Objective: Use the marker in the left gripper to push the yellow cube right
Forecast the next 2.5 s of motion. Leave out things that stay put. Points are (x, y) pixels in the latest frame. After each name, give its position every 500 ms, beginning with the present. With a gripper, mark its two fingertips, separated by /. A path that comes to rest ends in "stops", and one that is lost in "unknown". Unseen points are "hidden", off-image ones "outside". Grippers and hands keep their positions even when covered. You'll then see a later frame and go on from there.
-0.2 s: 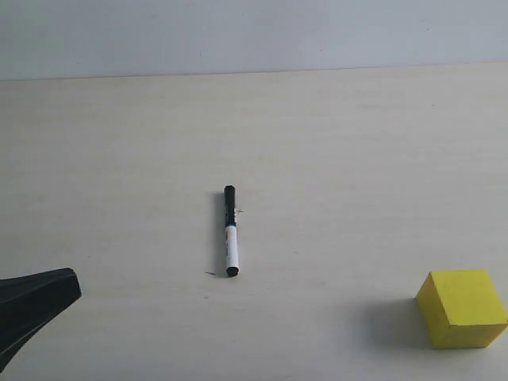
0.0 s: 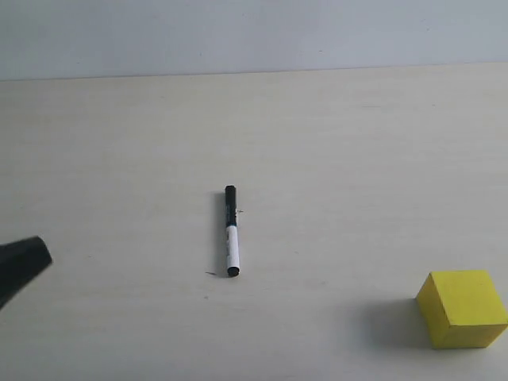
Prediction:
robot's left gripper: (45, 257)/(45, 257) outside outside stops

